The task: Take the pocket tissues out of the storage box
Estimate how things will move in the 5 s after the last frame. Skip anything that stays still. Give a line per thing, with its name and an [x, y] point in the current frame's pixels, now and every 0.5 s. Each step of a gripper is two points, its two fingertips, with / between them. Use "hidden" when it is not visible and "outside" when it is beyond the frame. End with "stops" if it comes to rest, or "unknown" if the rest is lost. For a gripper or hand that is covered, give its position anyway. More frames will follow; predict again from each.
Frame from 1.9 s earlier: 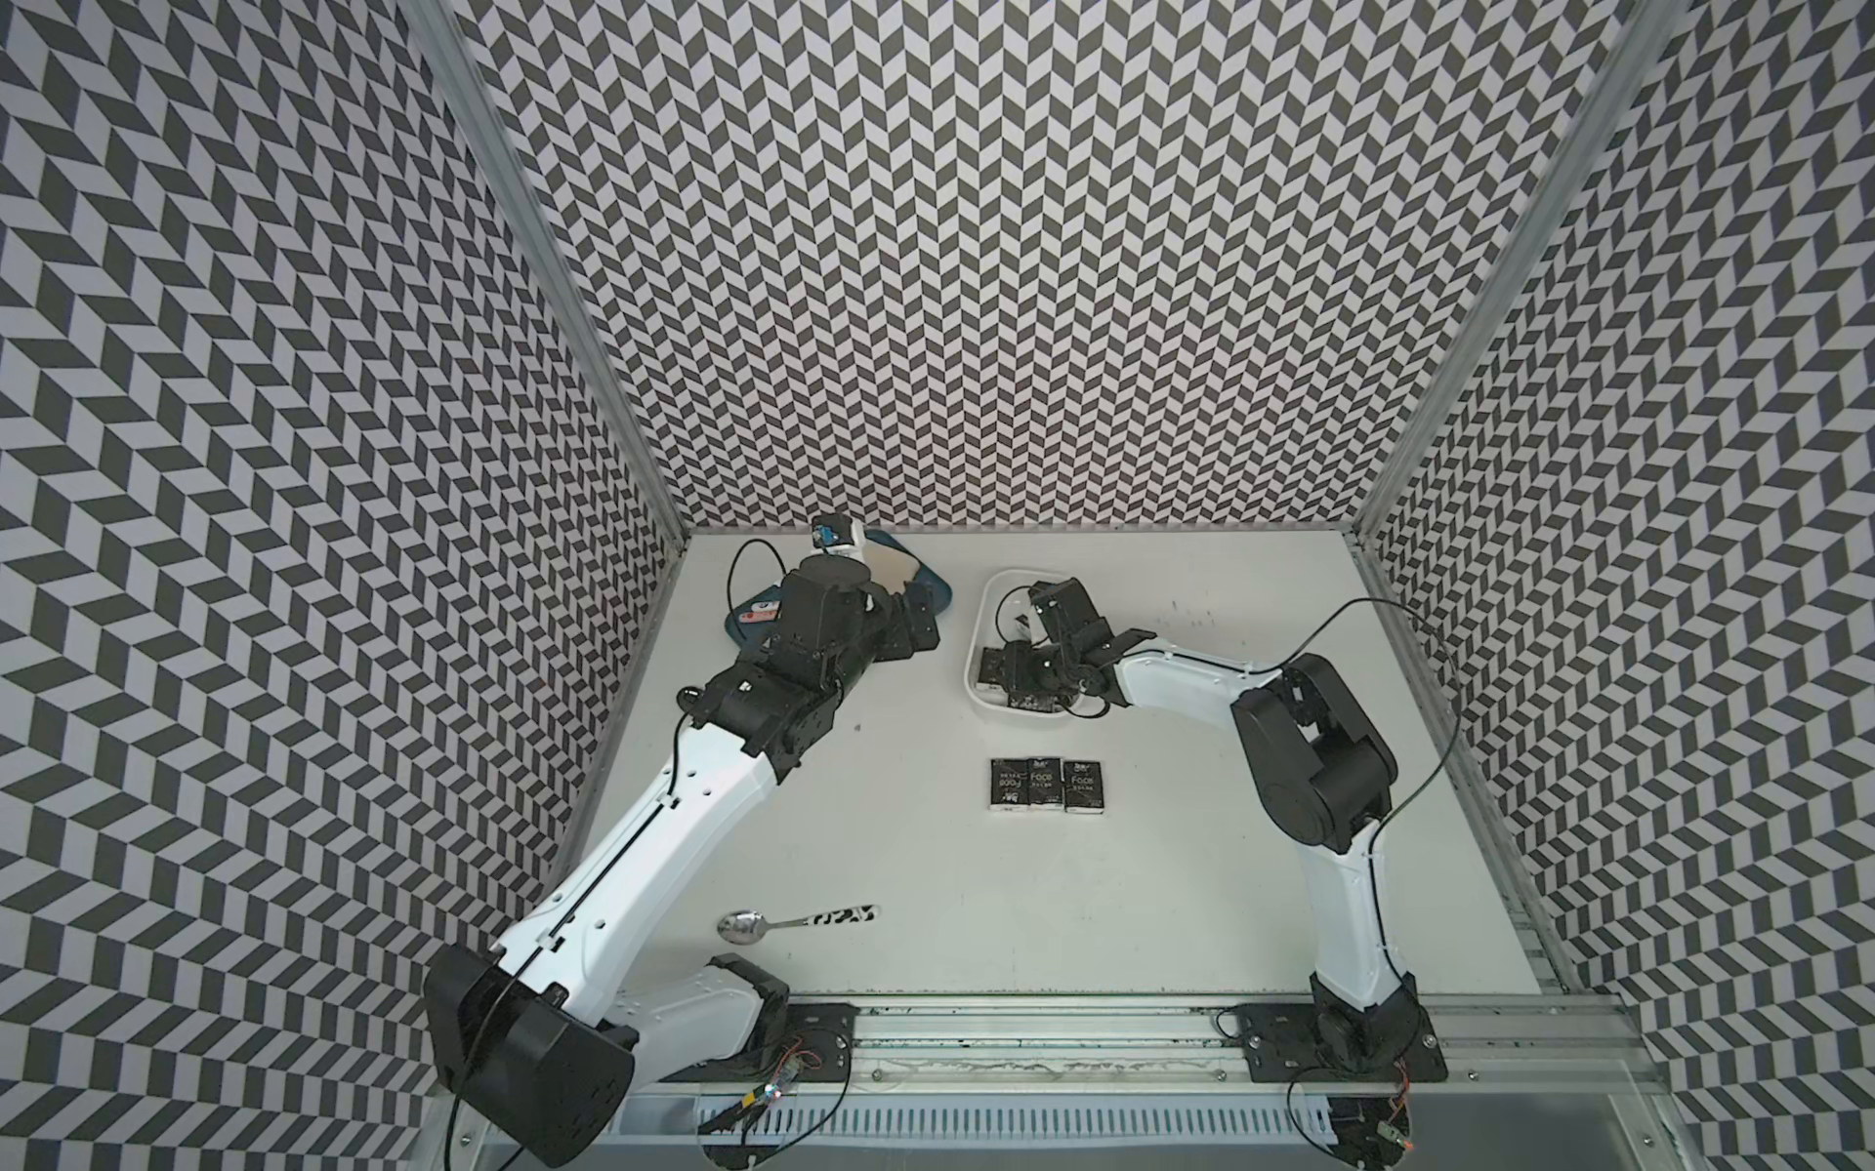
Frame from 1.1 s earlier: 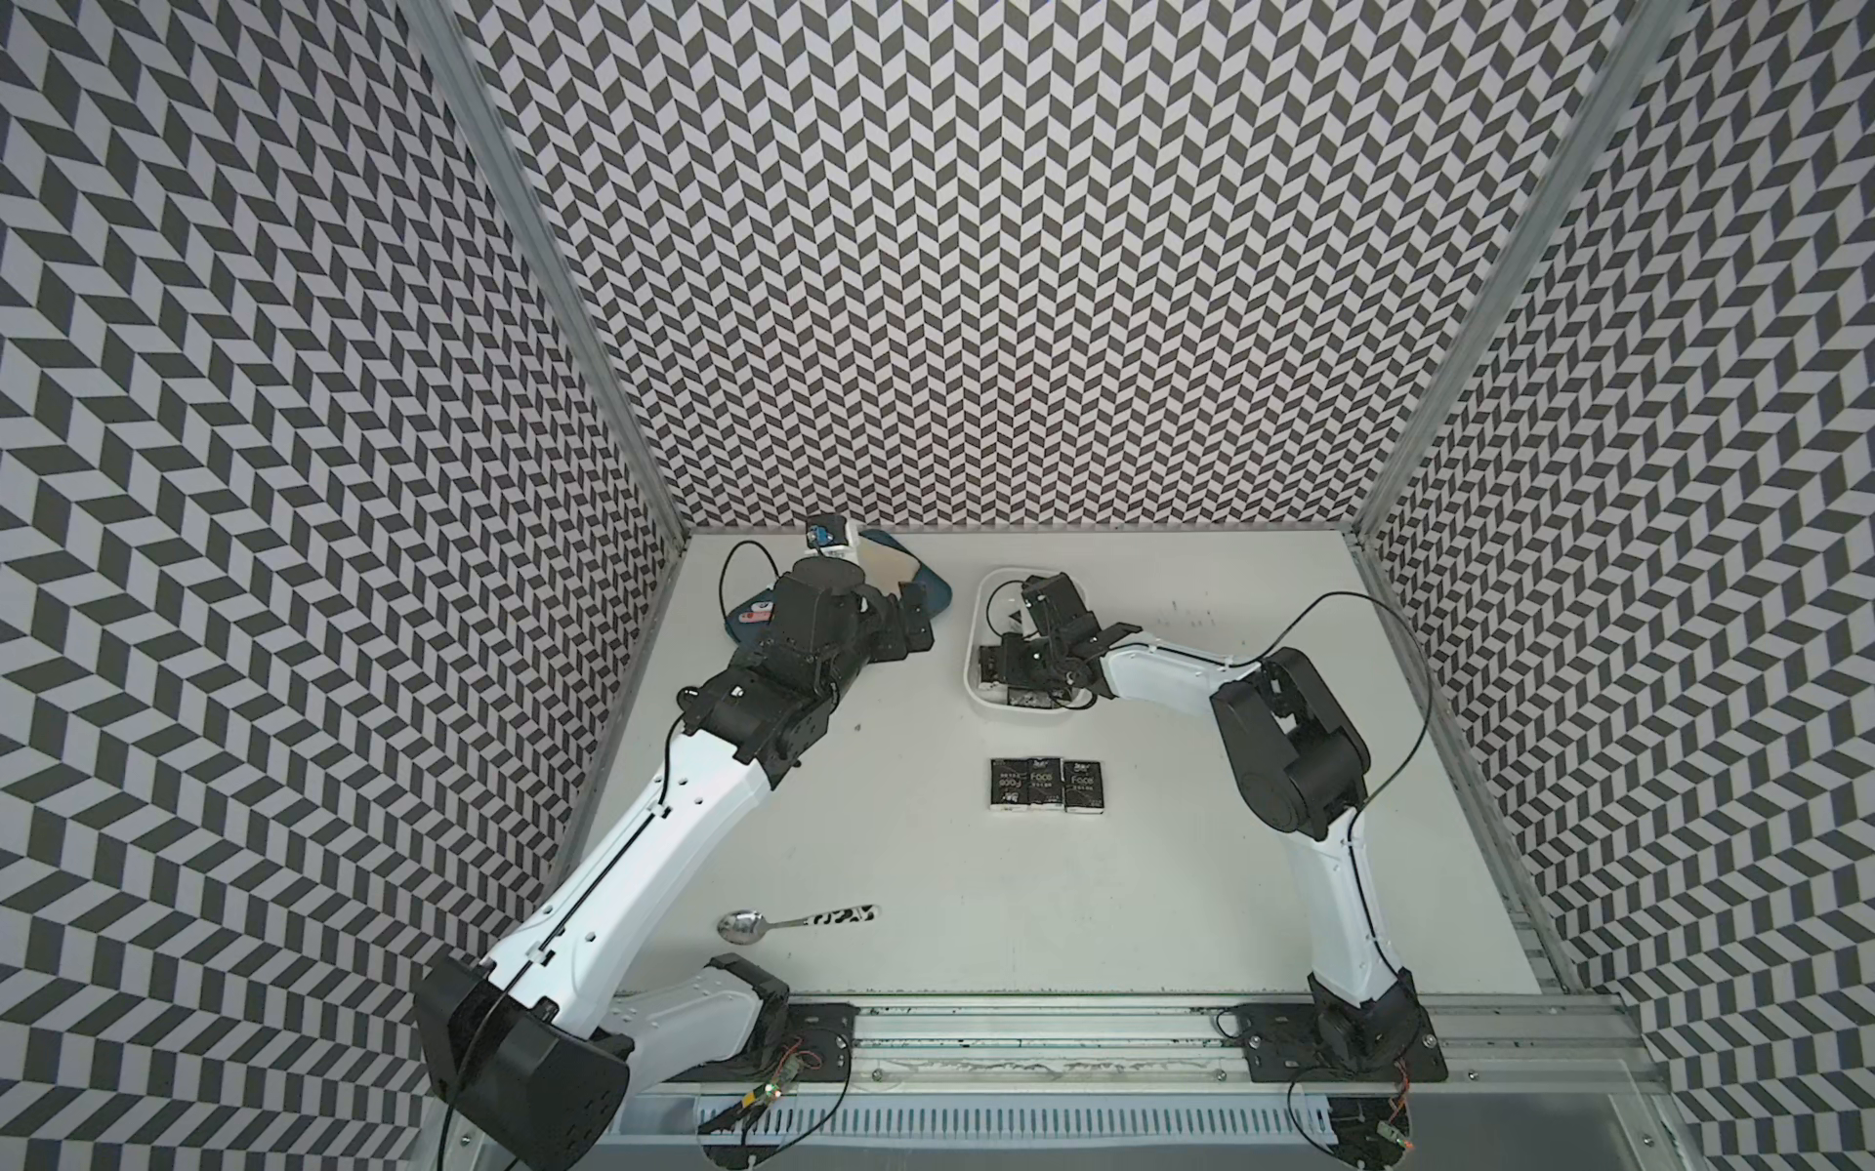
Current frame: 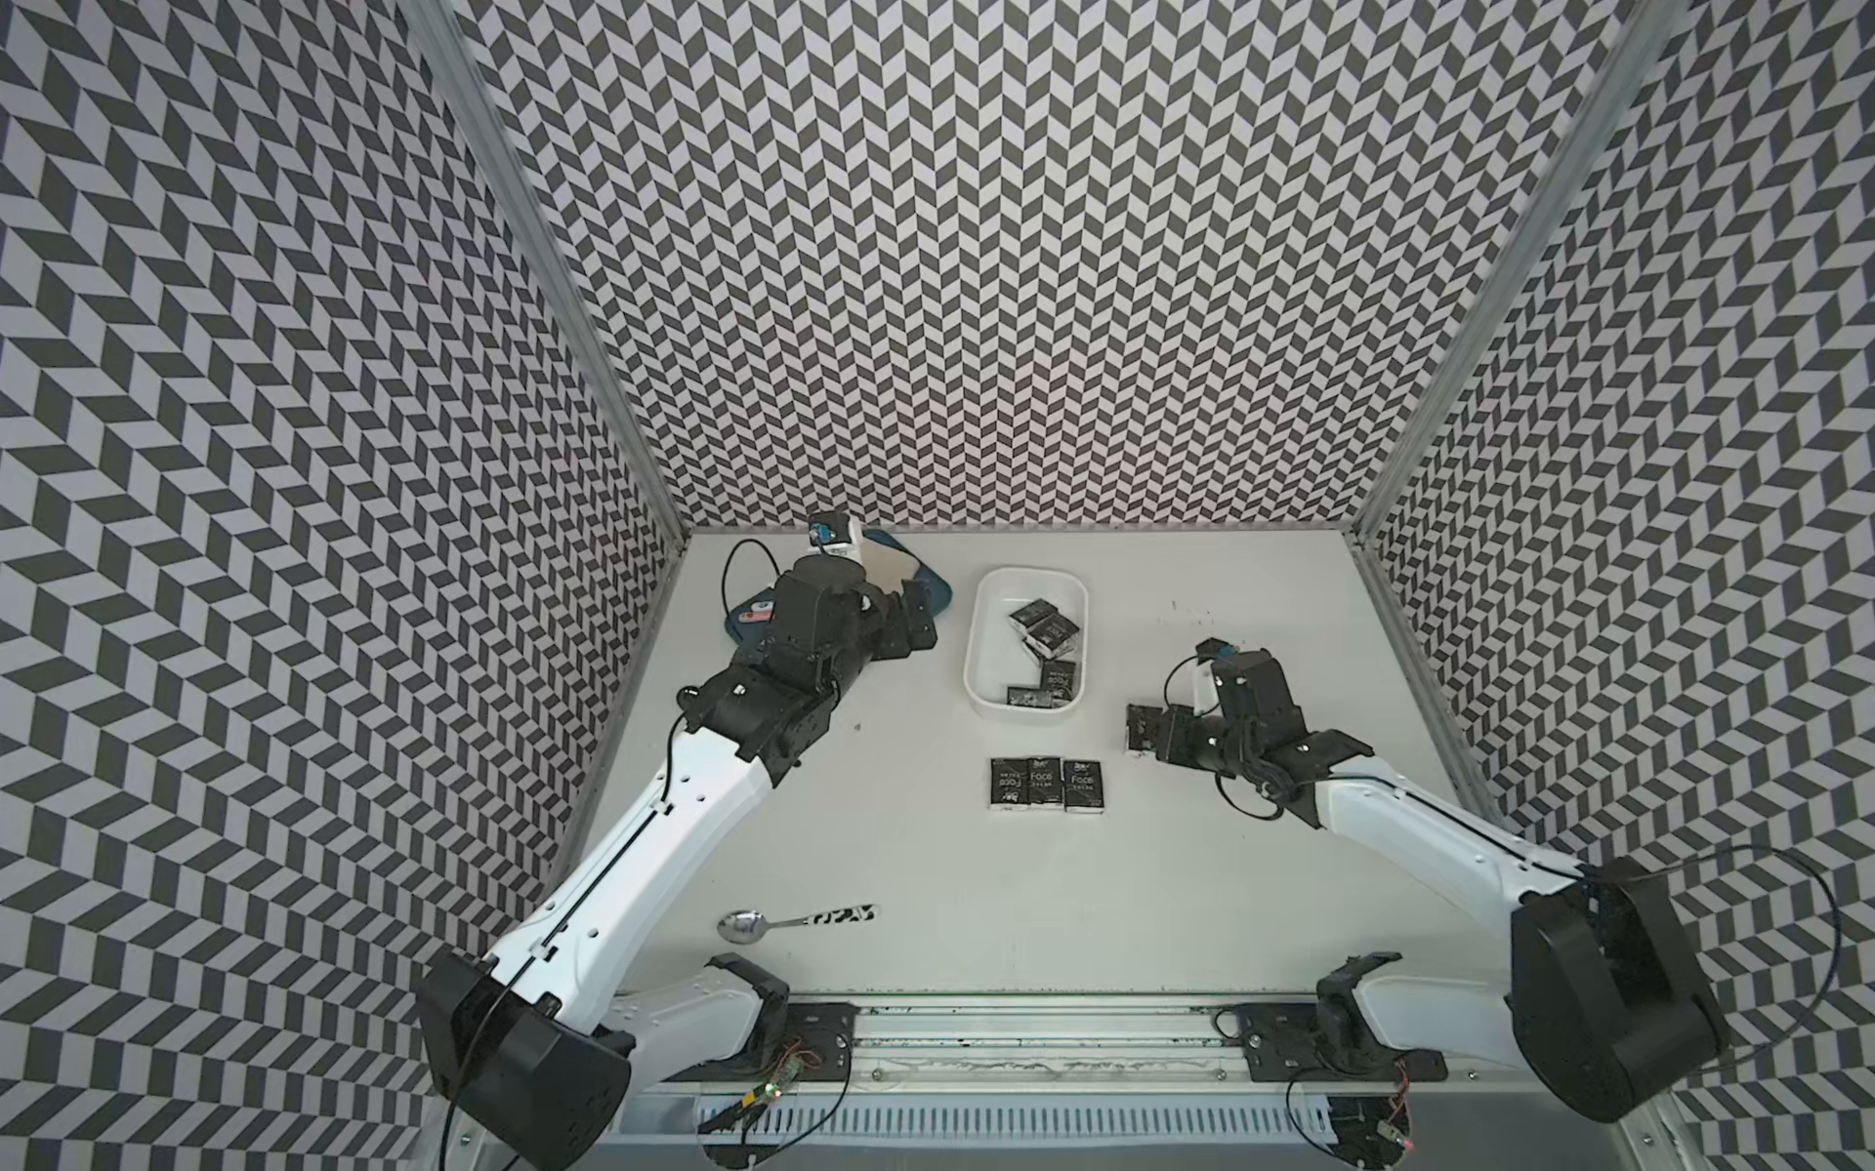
black pocket tissue pack: [1145, 729] [1136, 786] [1124, 783] stops
robot's right gripper: [1146, 729]/[1151, 731] [1135, 788]/[1140, 789] [1121, 785]/[1132, 788] [1115, 750]/[1137, 754] [1116, 730]/[1138, 732] [1124, 787]/[1140, 789] [1114, 743]/[1137, 746] [1029, 632]/[1055, 636] [1005, 646]/[1034, 659] [1029, 648]/[1057, 666] [1041, 632]/[1067, 651]

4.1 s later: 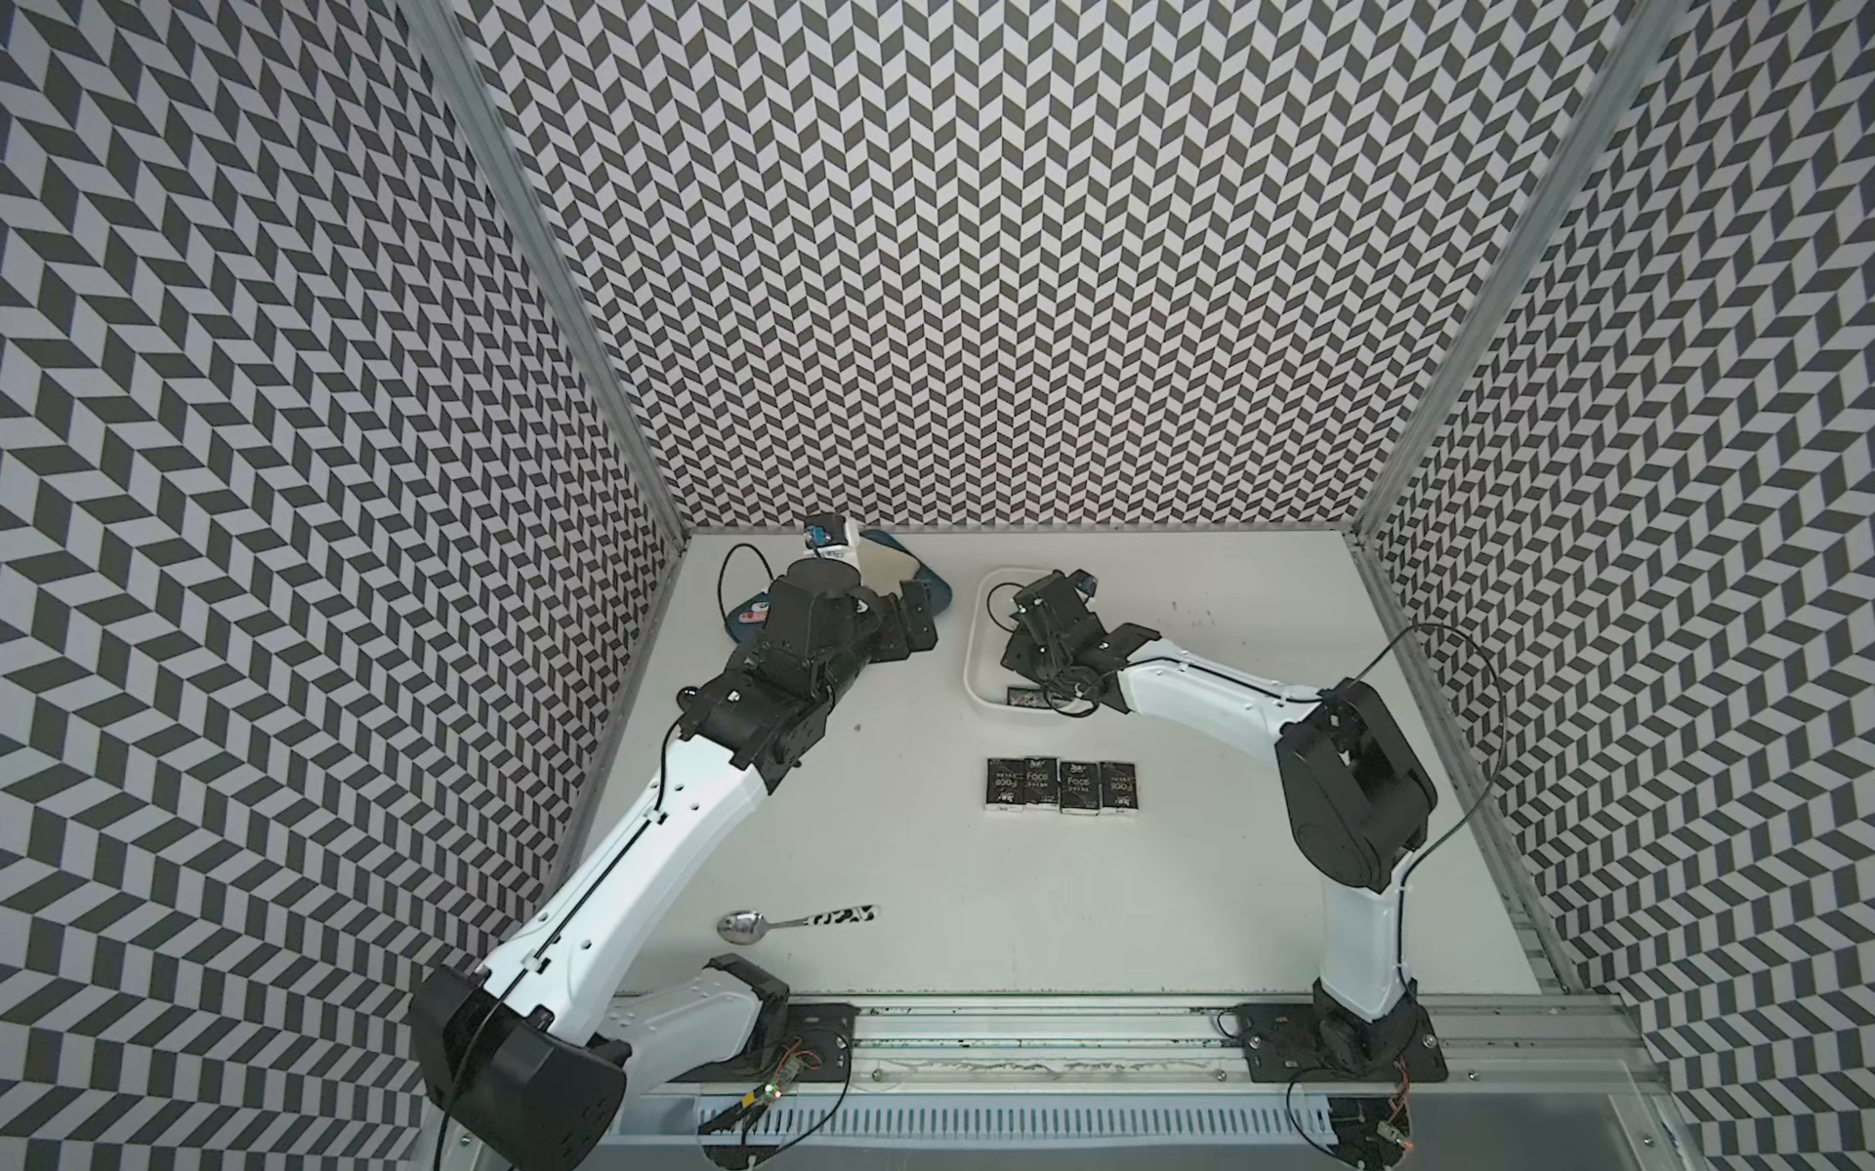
black pocket tissue pack: hidden hidden [1049, 632] [1047, 622] [1134, 646] [1173, 739] [1173, 772] [1172, 775] [1170, 776] [1164, 779] [1155, 784]
robot's right gripper: [1010, 644]/[1038, 658] [1032, 647]/[1060, 666] [1044, 631]/[1066, 649] [1044, 626]/[1051, 631] [1119, 620]/[1126, 624] [1173, 780]/[1182, 784] [1169, 784]/[1197, 793] [1178, 764]/[1196, 770] [1178, 775]/[1191, 779] [1175, 777]/[1184, 778] [1161, 783]/[1171, 784]

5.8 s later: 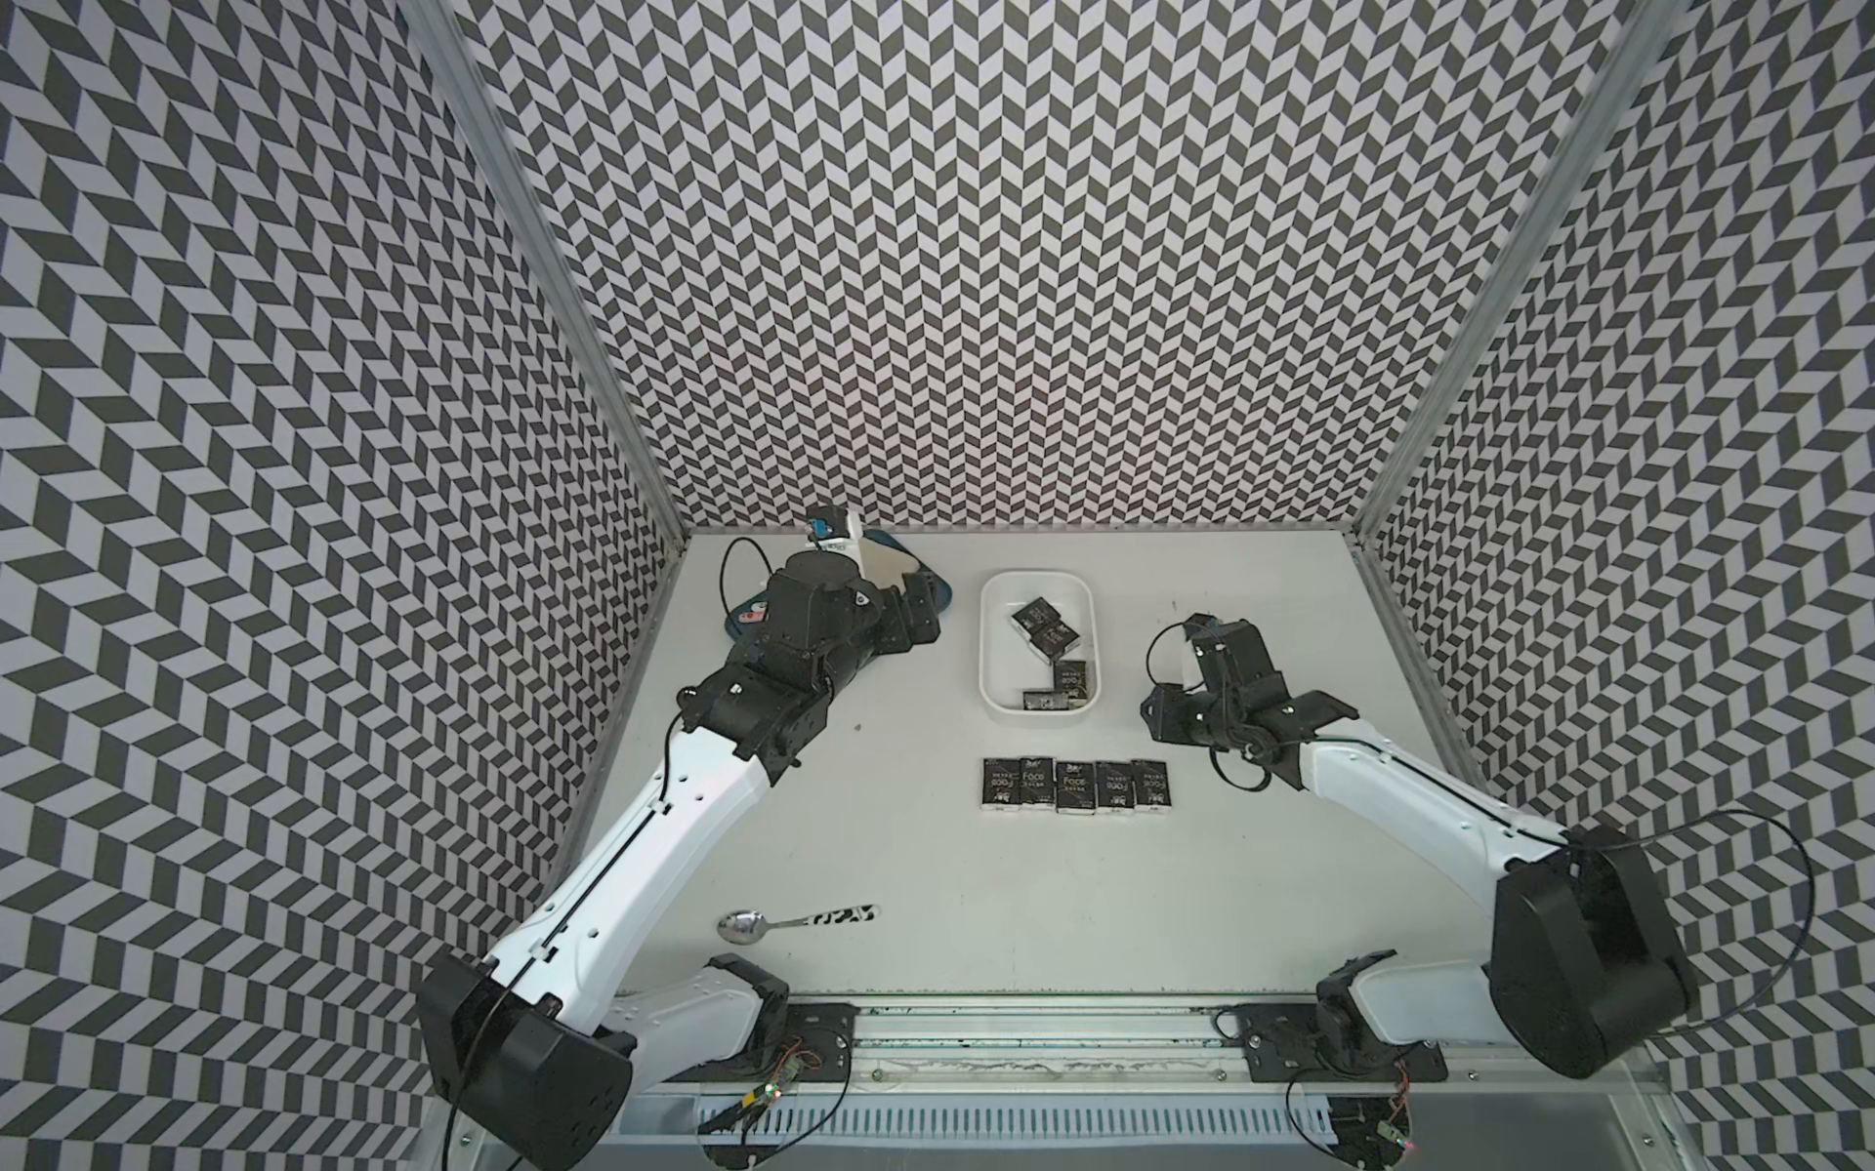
black pocket tissue pack: [1034, 618] [1034, 618] hidden [1034, 618] [1022, 616] [1022, 618] [1017, 622] [1009, 629] [1012, 633] [1060, 620] [1108, 608]
robot's right gripper: [1140, 711]/[1165, 713] [1022, 605]/[1050, 611] [1016, 613]/[1045, 623] [1023, 613]/[1053, 622] [1016, 620]/[1030, 624] [1027, 628]/[1029, 629] [1039, 593]/[1040, 593] [1016, 609]/[1040, 614] [994, 636]/[1022, 640] [998, 642]/[1009, 643] [1018, 617]/[1024, 617]

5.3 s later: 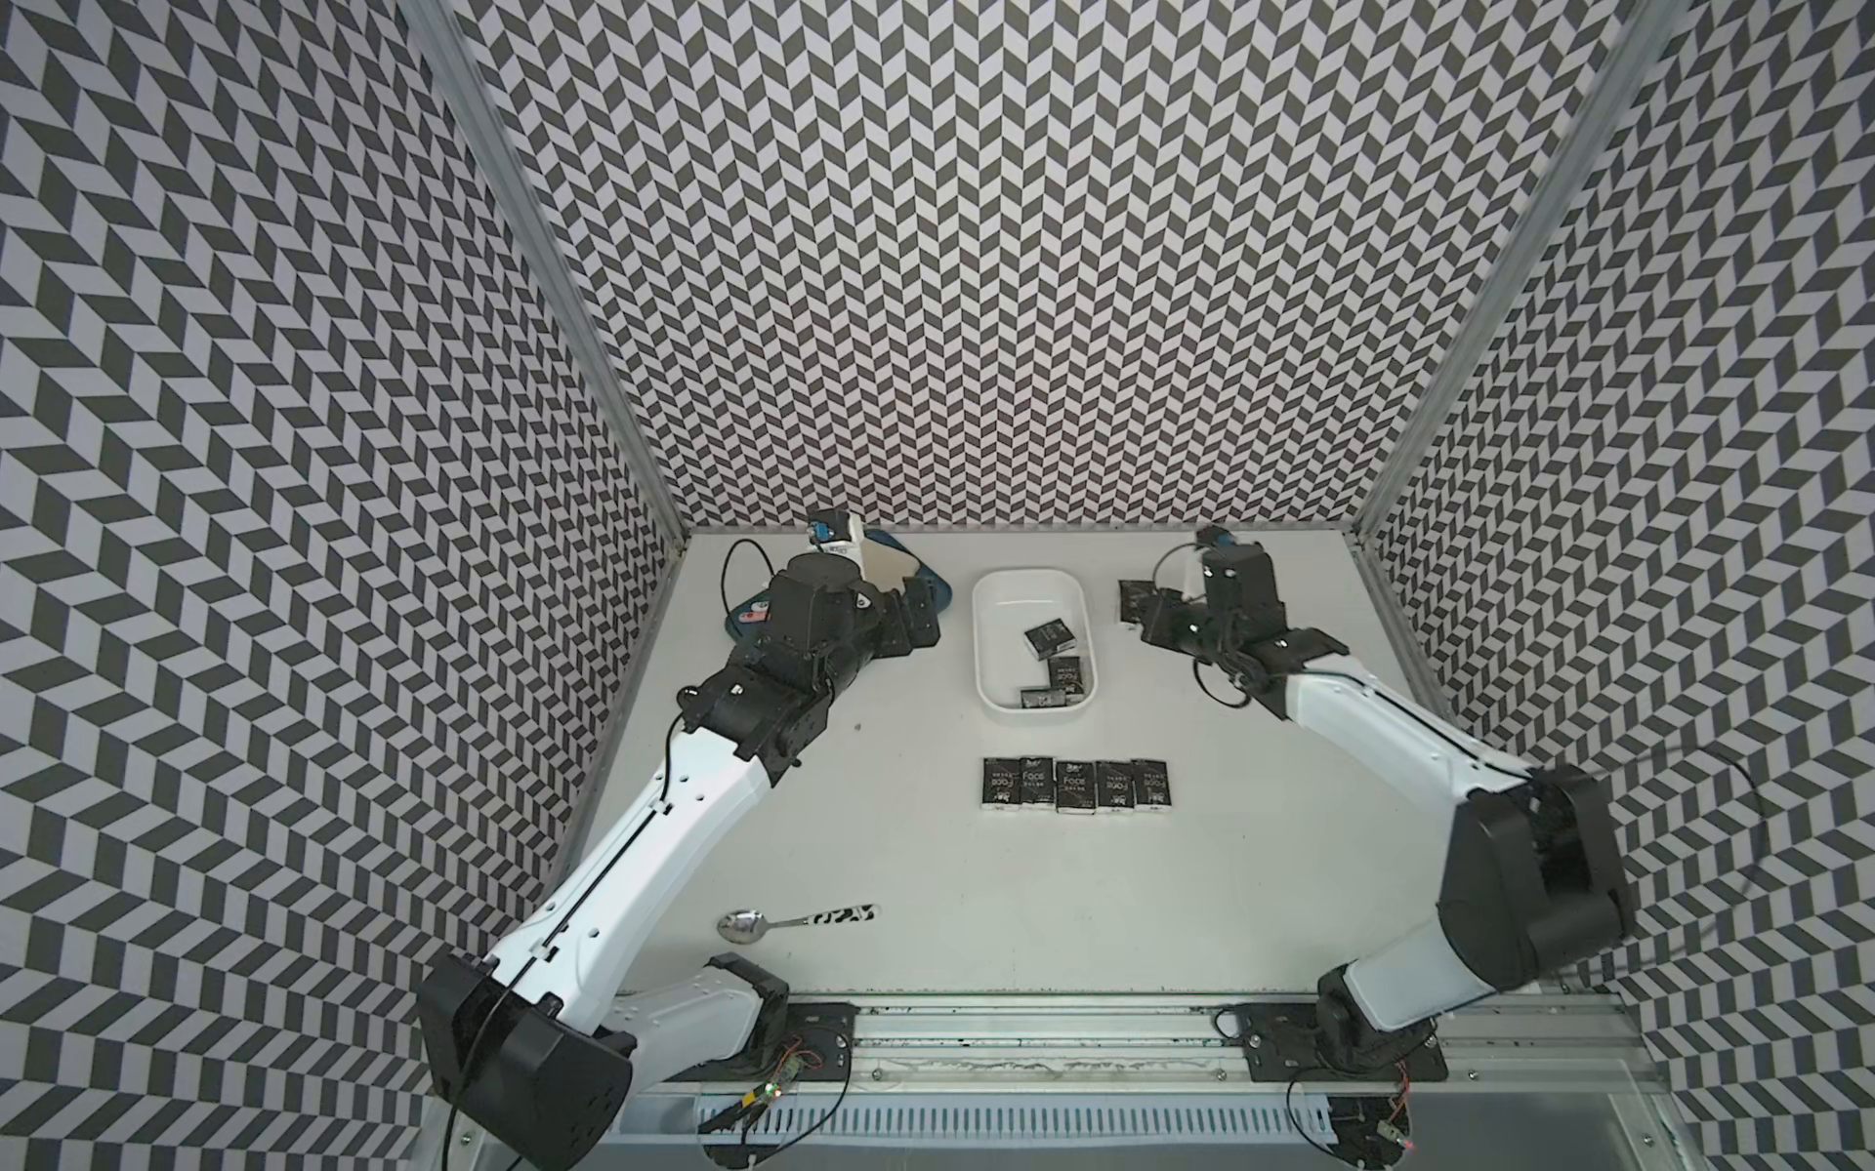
black pocket tissue pack: [1137, 600] [1201, 761] [1198, 773] [1201, 776] [1194, 776] [1174, 779] [1154, 779] stops
robot's right gripper: [1134, 609]/[1141, 611] [1201, 767]/[1210, 770] [1194, 763]/[1224, 773] [1206, 766]/[1224, 773] [1197, 768]/[1208, 771] [1173, 770]/[1185, 773] [1158, 761]/[1184, 766] [1085, 647]/[1116, 652] [1019, 635]/[1049, 648] [1025, 643]/[1053, 661] [1031, 627]/[1057, 647]

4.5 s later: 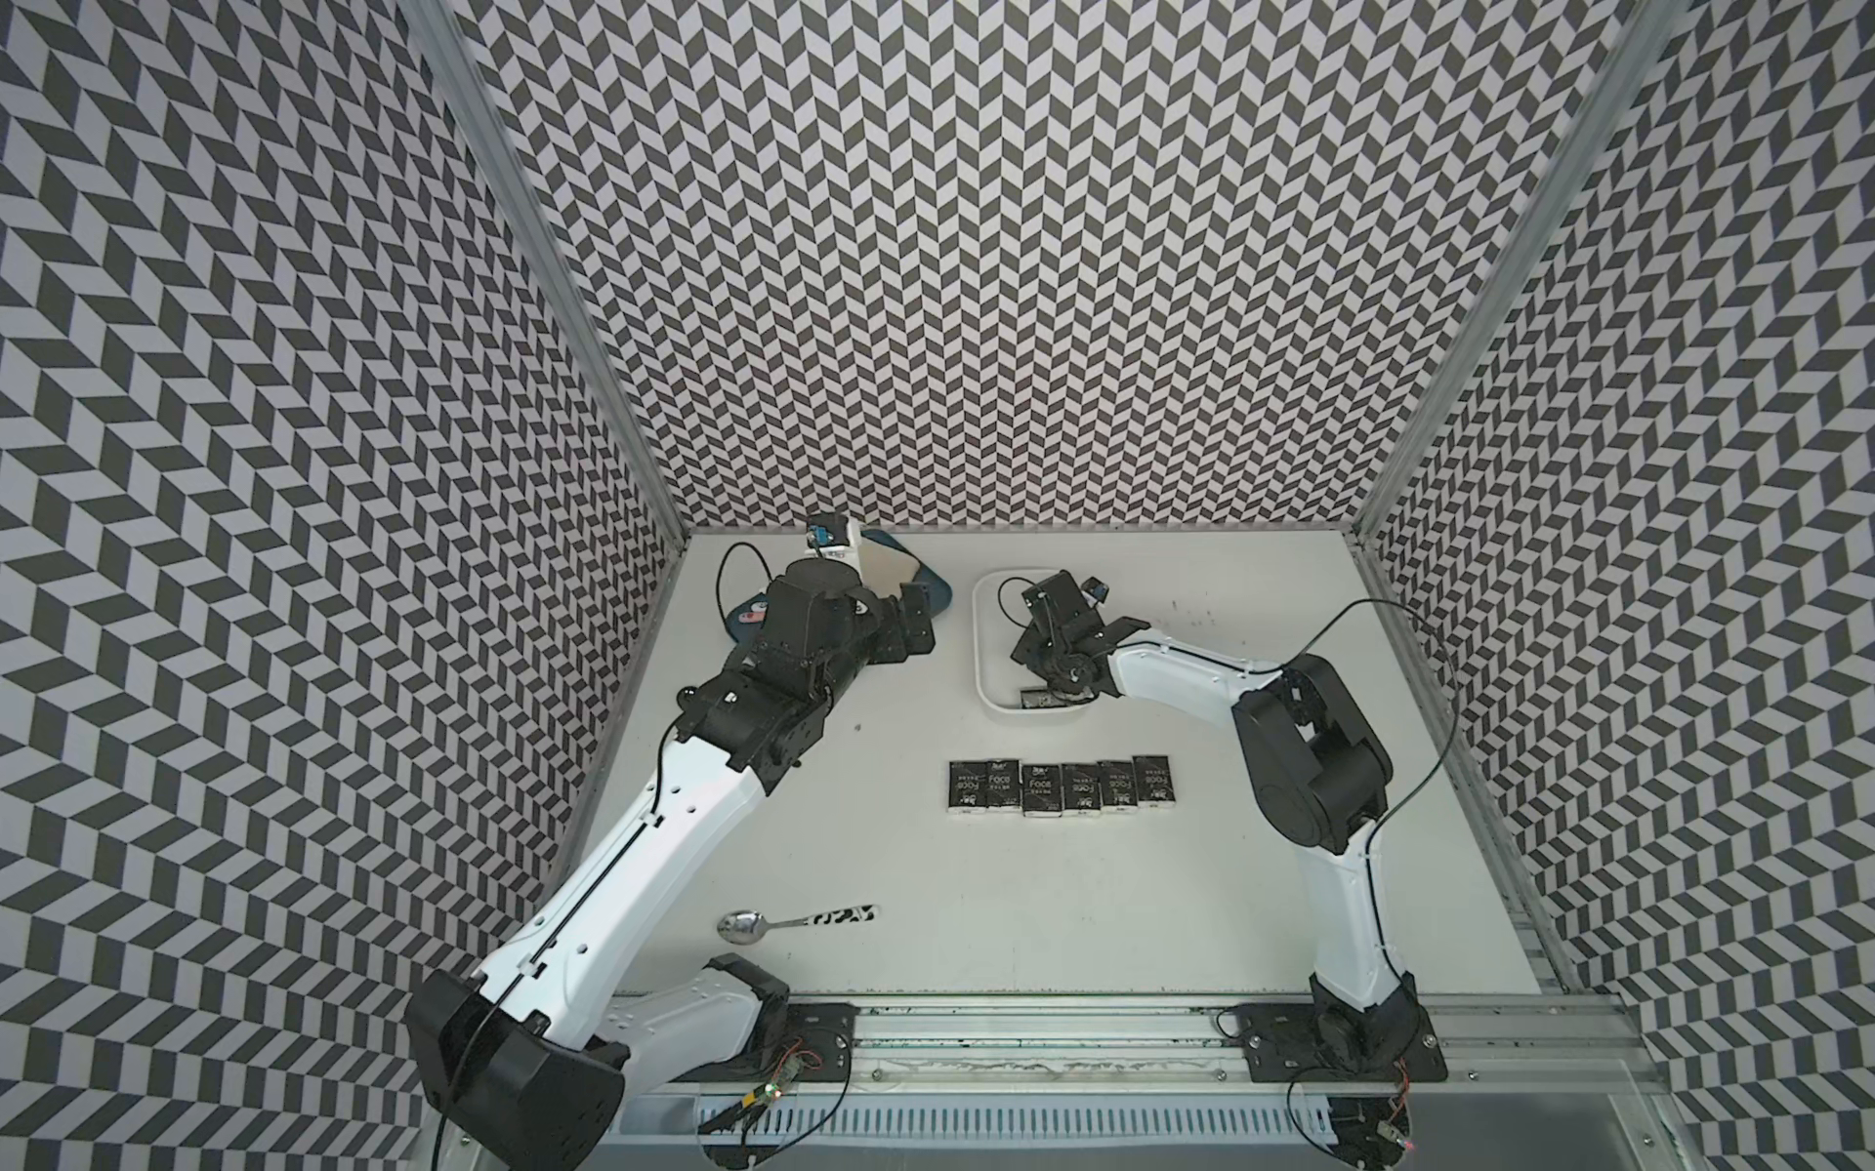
black pocket tissue pack: hidden [1040, 632] [1037, 629] [1040, 600] [1172, 627] [1195, 708] [1204, 741] [1204, 741] [1204, 741] [1198, 749] [1192, 764]
robot's right gripper: [1025, 643]/[1053, 661] [1031, 627]/[1057, 647] [1034, 628]/[1045, 635] [1037, 609]/[1043, 612] [1203, 672]/[1210, 676] [1202, 748]/[1221, 759] [1222, 725]/[1244, 739] [1210, 742]/[1229, 755] [1213, 743]/[1219, 747] [1209, 752]/[1217, 755] [1197, 765]/[1206, 768]

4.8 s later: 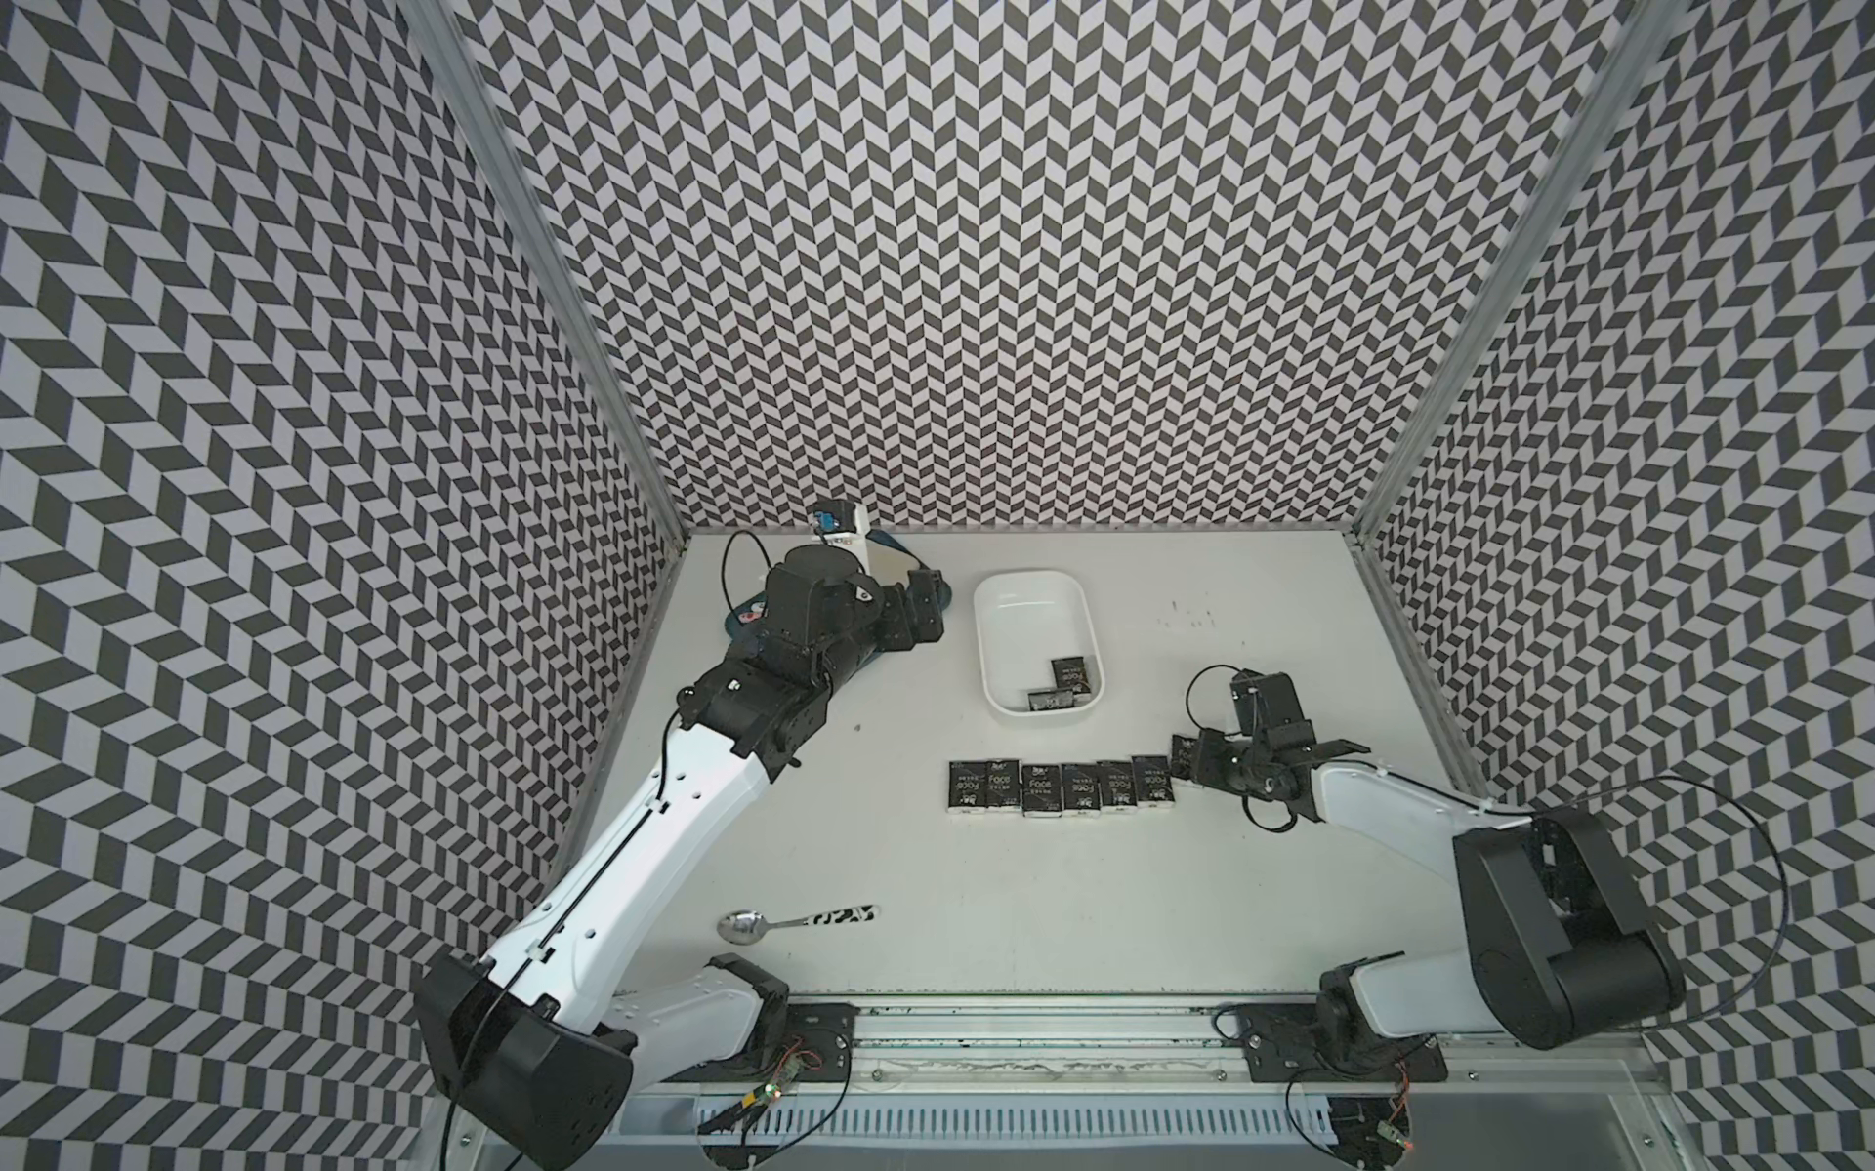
robot's left gripper: [860, 583]/[939, 577] [858, 583]/[938, 577] [858, 583]/[938, 578] [858, 586]/[937, 581] [858, 583]/[938, 578] [858, 583]/[938, 577] [856, 584]/[936, 577] [851, 586]/[931, 579] [849, 590]/[930, 582] [826, 585]/[909, 576] [822, 584]/[905, 574]
robot's right gripper: [1193, 763]/[1201, 766] [1204, 775]/[1218, 780] [1198, 767]/[1224, 776] [1204, 764]/[1214, 767] [1184, 769]/[1195, 771] [1165, 775]/[1178, 777] [1163, 732]/[1194, 735] [1046, 634]/[1078, 635] [1031, 657]/[1064, 667] [1015, 643]/[1048, 653] [1019, 620]/[1054, 624]

